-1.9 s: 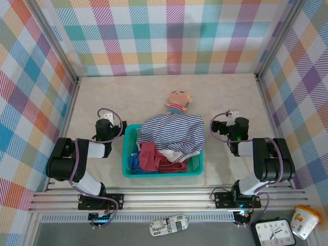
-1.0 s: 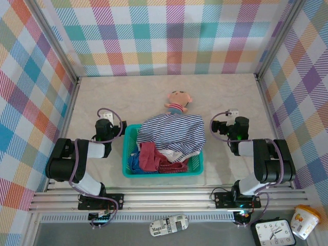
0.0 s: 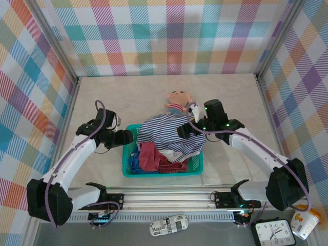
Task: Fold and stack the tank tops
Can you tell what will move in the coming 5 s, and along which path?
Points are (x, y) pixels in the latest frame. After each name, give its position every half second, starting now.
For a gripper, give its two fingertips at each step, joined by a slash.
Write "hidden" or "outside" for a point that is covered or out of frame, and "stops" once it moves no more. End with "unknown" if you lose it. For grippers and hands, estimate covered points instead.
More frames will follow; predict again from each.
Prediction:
navy and white striped tank top: (172, 135) (172, 135) (171, 132) (171, 129) (170, 124) (168, 116) (159, 115) (150, 123) (152, 121) (153, 119) (153, 115)
teal plastic basket: (162, 150) (162, 150) (163, 148) (163, 146) (162, 143) (156, 137) (149, 130) (144, 124) (141, 119) (138, 115) (135, 113)
plush doll: (178, 103) (178, 103) (178, 103) (178, 103) (178, 103) (178, 102) hidden (176, 94) (174, 93) (173, 92) hidden
blue garment: (139, 161) (139, 161) (139, 159) (139, 157) (139, 153) (137, 144) (135, 135) (132, 128) (134, 121) (133, 116) (130, 114)
red garment: (158, 160) (157, 160) (158, 158) (159, 156) (158, 153) (155, 149) (151, 145) (139, 139) (135, 134) (132, 130) (128, 127)
red garment: hidden hidden hidden hidden hidden hidden hidden (168, 103) (161, 99) (156, 96) (154, 95)
robot's left gripper: (119, 143)/(131, 140) (124, 145)/(128, 144) (125, 144)/(127, 144) (125, 143)/(127, 142) (125, 140)/(127, 139) (119, 135)/(121, 134) (112, 127)/(114, 127) (109, 122)/(112, 122) (103, 117)/(106, 117) stops
robot's right gripper: (178, 129)/(190, 122) (166, 140)/(178, 132) (164, 136)/(176, 133) (168, 130)/(170, 130) (169, 127)/(169, 127) (171, 117)/(171, 117) (164, 109)/(165, 109) (154, 121)/(155, 120) (164, 113)/(166, 112) (151, 129)/(160, 122) (154, 130)/(156, 128)

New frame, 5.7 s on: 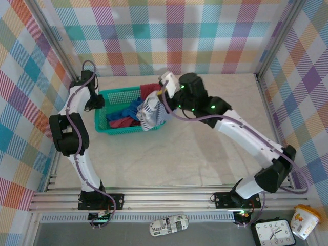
navy and white striped tank top: (154, 109) (173, 110) (186, 120) (195, 130) (195, 136) (193, 138) (189, 136) (178, 133) (165, 131) (161, 138) (164, 136)
teal plastic basket: (130, 110) (116, 99) (111, 97) stops
blue garment: (126, 111) (121, 100) (118, 97) stops
red garment: (124, 122) (109, 109) (105, 106) stops
red garment: (150, 92) (133, 81) (128, 78) stops
robot's left gripper: (96, 108)/(98, 108) (80, 97)/(82, 97) (72, 96)/(79, 95) (70, 93)/(87, 89) (122, 127)/(136, 124) (150, 139)/(162, 136) (164, 144)/(172, 143) (168, 135)/(168, 135) (164, 97)/(164, 97) (157, 106)/(166, 106) (145, 156)/(156, 156)
robot's right gripper: (159, 94)/(159, 94) (184, 64)/(184, 63) (194, 76)/(195, 76) (186, 101)/(186, 101) (179, 118)/(179, 118) (186, 142)/(194, 140) (209, 141)/(222, 144) (207, 148)/(209, 148) (167, 149)/(168, 149) (172, 149)/(179, 144) (172, 153)/(181, 150)

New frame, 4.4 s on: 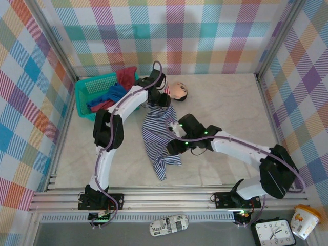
navy and white striped tank top: (161, 138) (162, 137) (170, 131) (177, 124) (192, 126) (197, 142) (195, 137) (192, 135) (191, 131) (189, 131) (188, 136)
robot's left gripper: (161, 104)/(168, 104) (143, 144)/(155, 143) (157, 168)/(164, 168) (157, 141)/(157, 141) (164, 110)/(164, 110) (157, 137)/(157, 137) (165, 129)/(165, 129) (163, 125)/(163, 125) (157, 126)/(157, 126) (154, 127)/(154, 127) (144, 138)/(144, 138)
robot's right gripper: (168, 150)/(174, 146) (173, 152)/(183, 148) (172, 150)/(174, 150) (182, 134)/(183, 134) (197, 107)/(198, 107) (184, 129)/(184, 128) (184, 130)/(188, 128) (175, 153)/(186, 143) (187, 135)/(190, 134) (195, 126)/(195, 126) (210, 129)/(210, 129)

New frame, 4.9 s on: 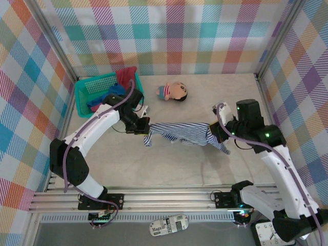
navy and white striped tank top: (187, 134) (189, 139) (184, 134) (181, 133) (180, 133) (180, 133) (179, 133) (178, 133) (177, 132) (176, 131) (178, 128)
robot's left gripper: (147, 134)/(147, 133) (142, 138)/(142, 138) (137, 134)/(137, 134) (130, 133)/(139, 134) (130, 147)/(138, 147) (130, 143)/(134, 143) (128, 136)/(128, 136) (129, 128)/(129, 128) (132, 126)/(132, 126) stops
robot's right gripper: (210, 126)/(210, 126) (198, 128)/(198, 128) (201, 120)/(205, 117) (185, 142)/(191, 139) (182, 145)/(190, 143) (186, 135)/(193, 133) (188, 132)/(195, 131) (185, 138)/(192, 136) (179, 139)/(186, 137) (178, 133)/(183, 132) (187, 130)/(187, 129)

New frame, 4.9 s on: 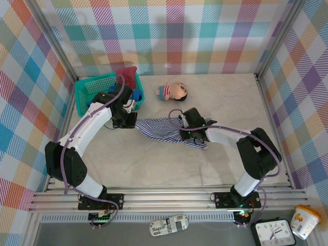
navy and white striped tank top: (176, 131) (185, 115) (194, 99) (203, 83) (203, 95) (195, 115) (186, 132) (182, 138) (181, 139) (186, 140) (192, 141)
plush doll: (173, 91) (173, 91) (173, 91) (173, 91) (173, 92) (172, 95) (170, 98) (169, 99) (169, 99) (170, 98) (172, 98)
robot's left gripper: (132, 127)/(132, 127) (137, 93)/(137, 93) (129, 65)/(130, 65) (162, 46)/(163, 46) (173, 40)/(174, 40) (144, 116)/(144, 117) (131, 123)/(132, 123) (121, 125)/(129, 131) (141, 127)/(153, 131) (167, 155)/(178, 160) (178, 163)/(187, 169)
robot's right gripper: (183, 132)/(184, 131) (212, 100)/(212, 99) (217, 85)/(217, 84) (250, 50)/(251, 50) (245, 76)/(245, 75) (185, 157)/(185, 157) (172, 173)/(172, 173) (167, 175)/(169, 165) (200, 125)/(211, 126) (211, 123)/(220, 128) (229, 125)/(237, 133)

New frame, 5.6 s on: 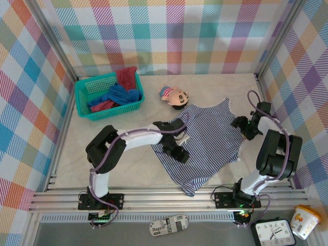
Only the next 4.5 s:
navy and white striped tank top: (199, 142) (198, 143) (196, 143) (195, 142) (193, 142) (192, 141) (190, 138) stops
plush doll: (174, 97) (174, 97) (171, 95) (167, 93) (163, 92) stops
robot's left gripper: (174, 155)/(184, 161) (156, 132)/(167, 134) (156, 130)/(166, 132) (155, 130)/(165, 133) (151, 130)/(161, 132) (141, 129)/(152, 131) (136, 122)/(145, 123) (137, 119)/(145, 119) (140, 118)/(146, 119) (138, 121)/(145, 123)
robot's right gripper: (233, 126)/(242, 134) (205, 113)/(211, 117) (190, 106)/(193, 108) (177, 99)/(180, 101) (182, 103)/(187, 105) (183, 105)/(188, 106) (182, 100)/(186, 102) (184, 96)/(190, 97) (184, 99)/(189, 100) (184, 100)/(188, 100)

